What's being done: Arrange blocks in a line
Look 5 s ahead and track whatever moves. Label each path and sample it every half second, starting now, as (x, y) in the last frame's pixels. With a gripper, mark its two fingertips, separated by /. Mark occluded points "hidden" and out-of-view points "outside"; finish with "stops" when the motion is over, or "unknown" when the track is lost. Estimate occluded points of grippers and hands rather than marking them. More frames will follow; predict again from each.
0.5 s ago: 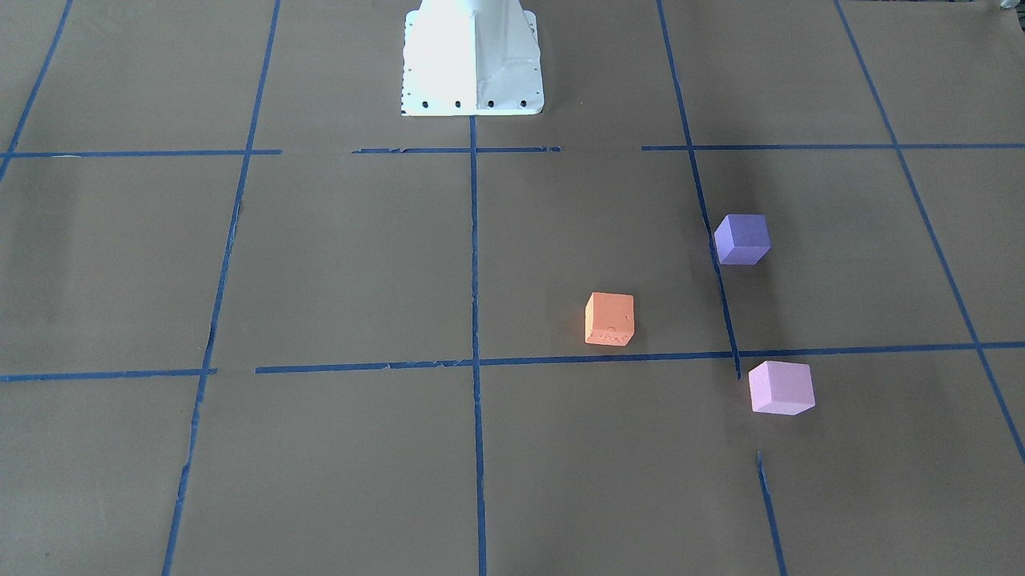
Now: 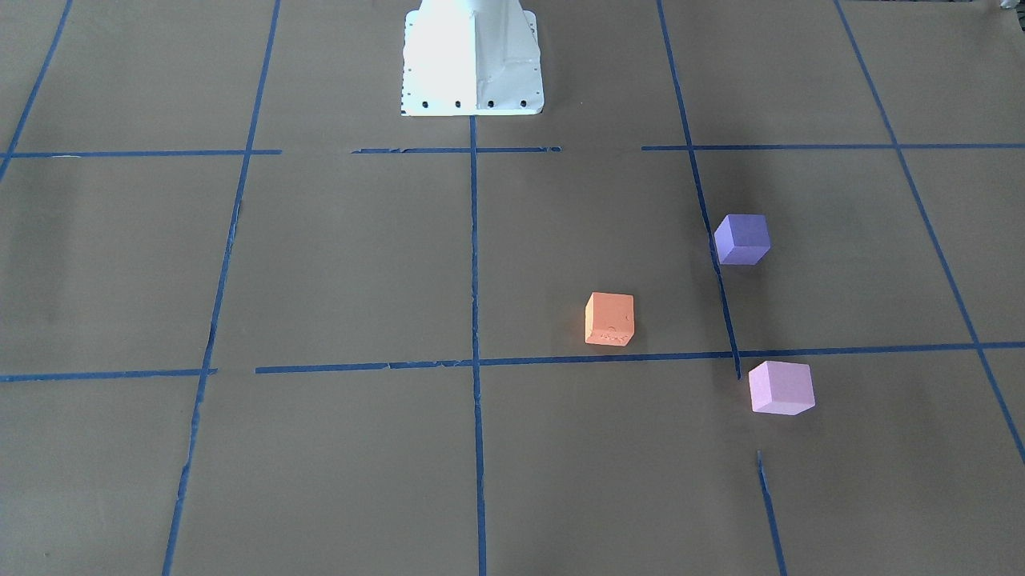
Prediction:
orange block: (610, 318) (610, 318) (610, 318) (610, 318) (610, 318) (610, 318) (652, 316) (698, 314) (753, 306) (761, 305) (762, 304)
robot's left gripper: outside (1000, 273)/(939, 255) (782, 307)/(721, 289) (649, 306)/(591, 299) (639, 316)/(583, 314) (632, 319)/(578, 318) (635, 327)/(600, 325) (731, 312)/(698, 311) (765, 307)/(732, 308) (777, 306)/(741, 308) (845, 314)/(788, 316)

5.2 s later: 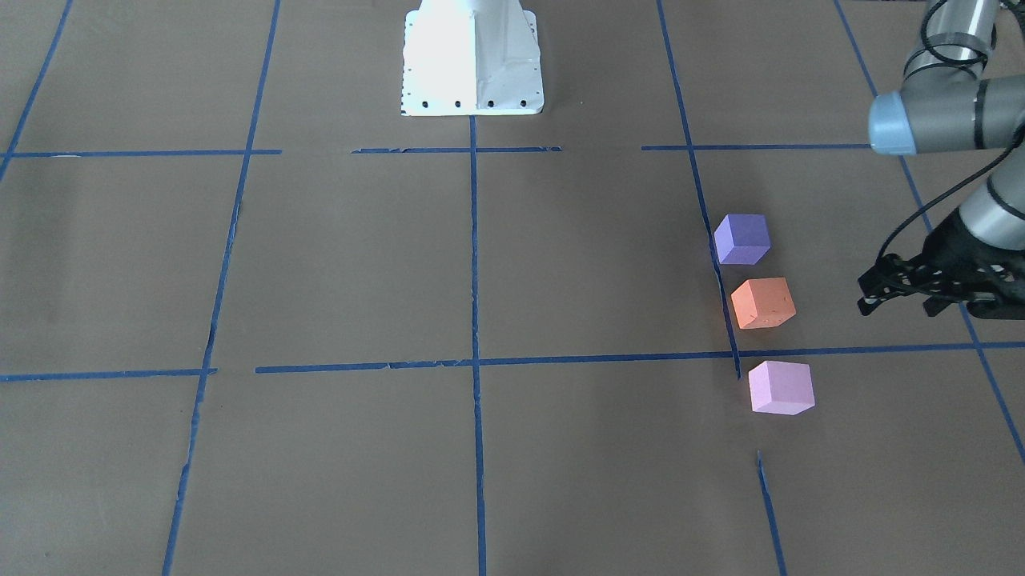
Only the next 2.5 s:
robot's left gripper: (926, 314)/(864, 311) outside outside outside outside outside

